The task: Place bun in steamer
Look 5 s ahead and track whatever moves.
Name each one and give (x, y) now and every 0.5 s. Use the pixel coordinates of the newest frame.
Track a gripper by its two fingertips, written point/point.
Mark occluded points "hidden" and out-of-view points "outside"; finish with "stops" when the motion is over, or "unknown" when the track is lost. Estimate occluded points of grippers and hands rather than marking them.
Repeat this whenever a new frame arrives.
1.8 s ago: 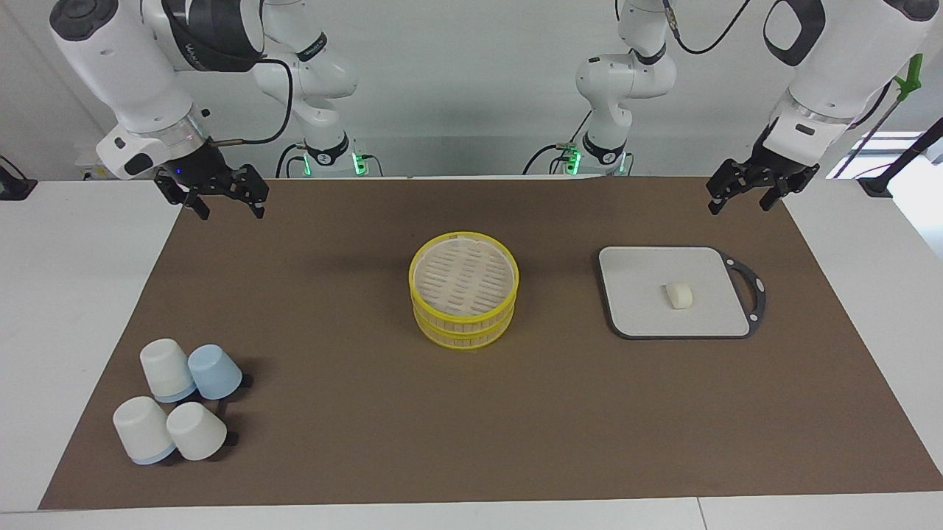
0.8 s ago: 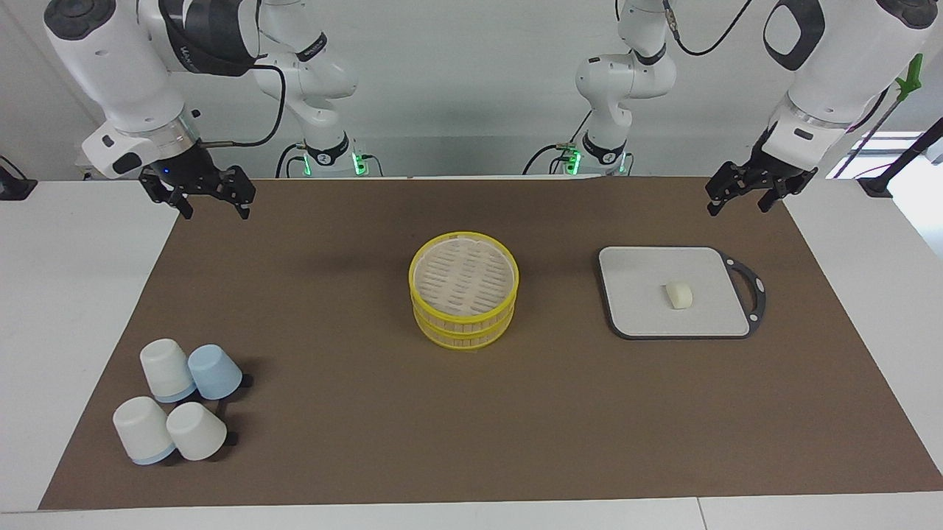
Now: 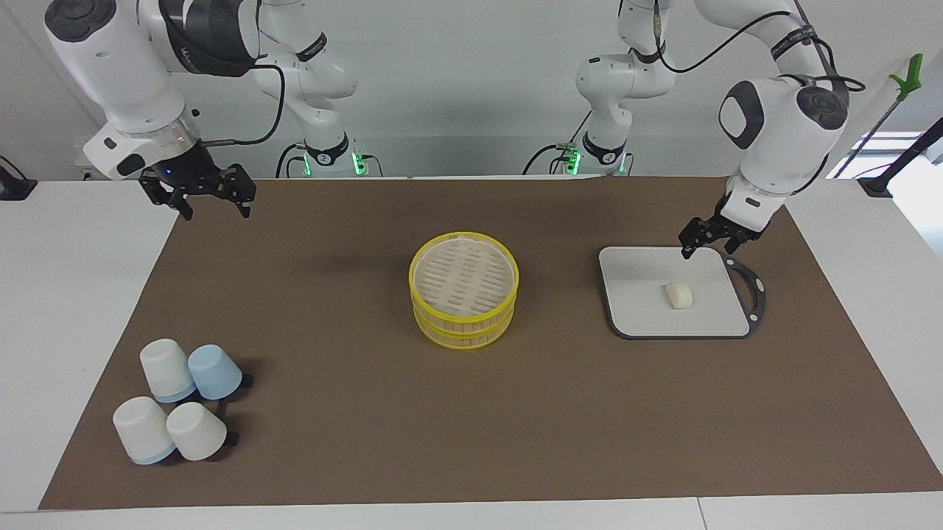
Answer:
robot's left gripper: (689, 255)/(729, 249) (673, 278)/(710, 273) (666, 295)/(701, 289) (665, 298)/(700, 292) (665, 298)/(699, 292) (666, 299)/(697, 293) (670, 299)/(692, 295) (672, 299)/(691, 296) (675, 299)/(687, 297) (683, 296)/(694, 294) (675, 292)/(686, 289)
robot's right gripper: (192, 216)/(245, 215) (180, 213)/(232, 213) (181, 213)/(234, 213) (181, 213)/(234, 213) (181, 213)/(234, 213) (181, 213)/(234, 213) (181, 213)/(234, 213) (183, 212)/(235, 211) (181, 209)/(233, 208) (195, 210)/(247, 209) (316, 206)/(367, 209)

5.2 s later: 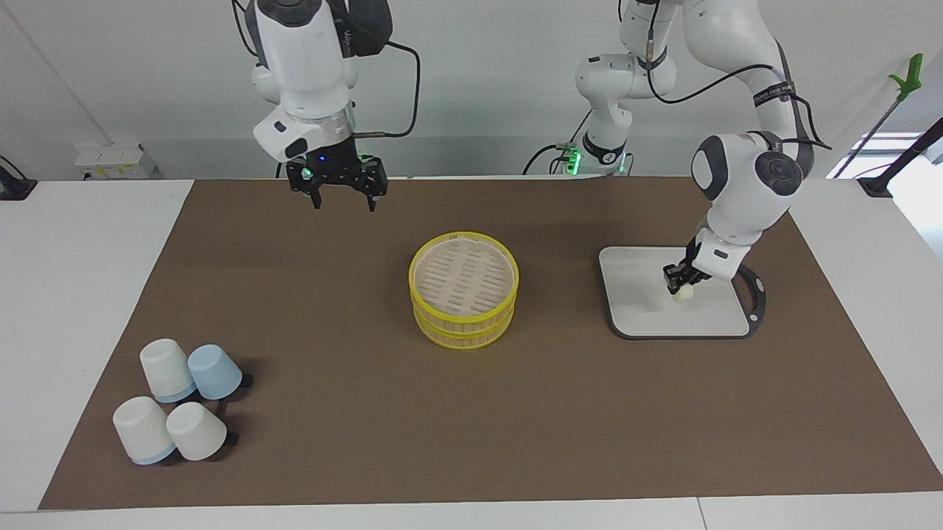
small white bun: (684, 290) (666, 283) (660, 281) (660, 281) (660, 281) (660, 281) (660, 280) (649, 278) (615, 277) (554, 278) (493, 278)
yellow-rimmed steamer lid: (464, 281) (464, 281) (464, 281) (464, 281) (464, 281) (464, 281) (463, 281) (457, 275) (414, 273) (319, 285) (224, 298)
robot's left gripper: (665, 289)/(676, 286) (654, 285)/(666, 281) (649, 284)/(661, 280) (649, 284)/(661, 280) (649, 284)/(661, 280) (649, 283)/(661, 280) (650, 282)/(662, 278) (633, 279)/(645, 275) (612, 276)/(624, 272) (544, 281)/(557, 276) (467, 285)/(480, 281)
robot's right gripper: (359, 210)/(407, 214) (439, 230)/(484, 235) (485, 246)/(528, 247) (492, 261)/(532, 262) (497, 269)/(534, 270) (502, 274)/(530, 274) (508, 279)/(519, 279) (504, 272)/(508, 272) (463, 250)/(468, 250) (333, 267)/(339, 267) (279, 288)/(284, 287)

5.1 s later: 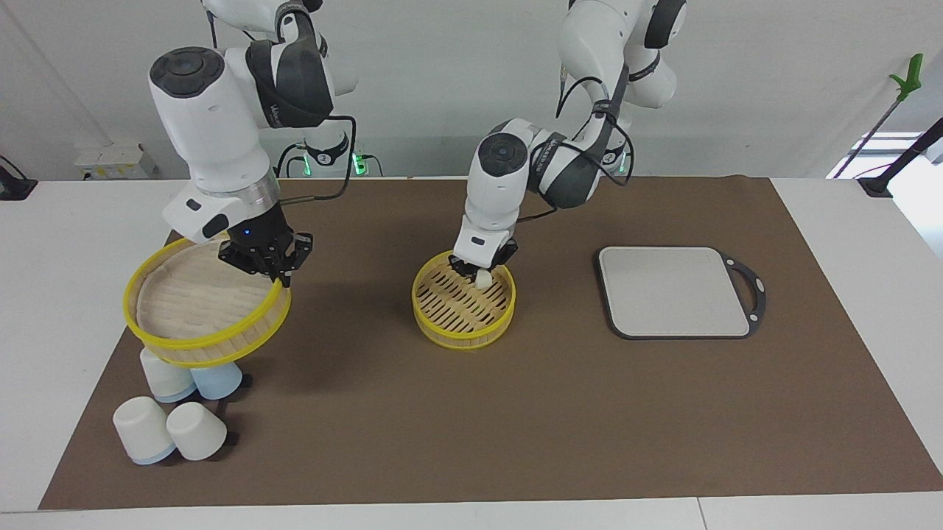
small white bun: (483, 278) (476, 295) (470, 297) (464, 293) (463, 293) (461, 290) (461, 290) hidden hidden hidden hidden
yellow-rimmed steamer lid: (208, 300) (213, 299) (217, 297) (222, 299) (233, 301) (277, 291) (359, 277) (446, 275) (460, 276) (465, 281) (464, 283)
robot's left gripper: (466, 289)/(478, 285) (466, 299)/(478, 295) (456, 297)/(469, 293) (448, 298)/(476, 290) (461, 307)/(497, 291) (556, 294)/(590, 271) (668, 255)/(705, 236) (701, 222)/(741, 209) (713, 207)/(756, 198) (728, 196)/(775, 189) (737, 181)/(784, 173)
robot's right gripper: (279, 287)/(284, 287) (281, 283)/(287, 282) (286, 282)/(291, 281) (290, 282)/(295, 282) (296, 286)/(301, 285) (367, 273)/(371, 273) (453, 278)/(457, 278) (503, 281)/(507, 282) (511, 286)/(515, 287) (516, 292)/(520, 293) (513, 296)/(517, 297)

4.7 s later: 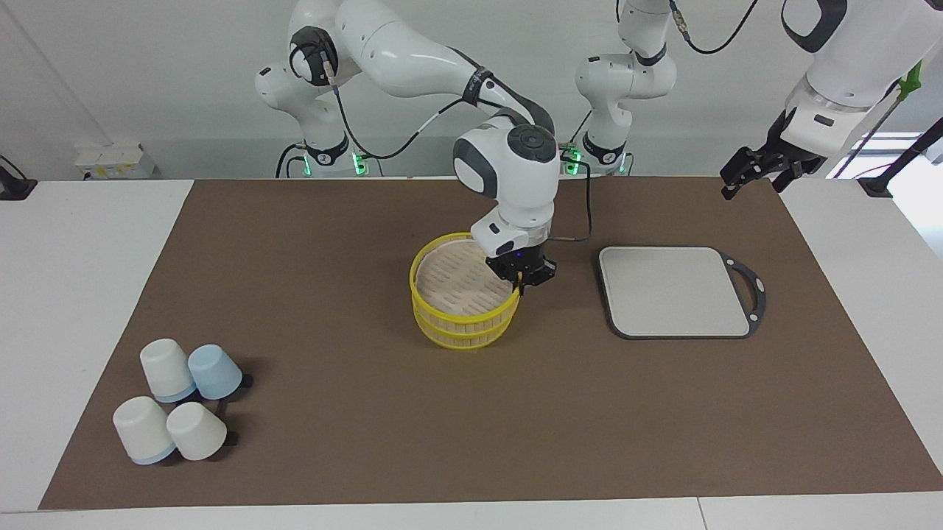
robot's right gripper: (513, 296)/(518, 297) (513, 296)/(517, 297) (514, 295)/(518, 296) (515, 292)/(519, 293) (514, 290)/(518, 291) (501, 285)/(532, 291) (429, 273)/(479, 272) (277, 237)/(335, 231) (213, 206)/(268, 204) (185, 210)/(238, 212) (175, 213)/(229, 214)

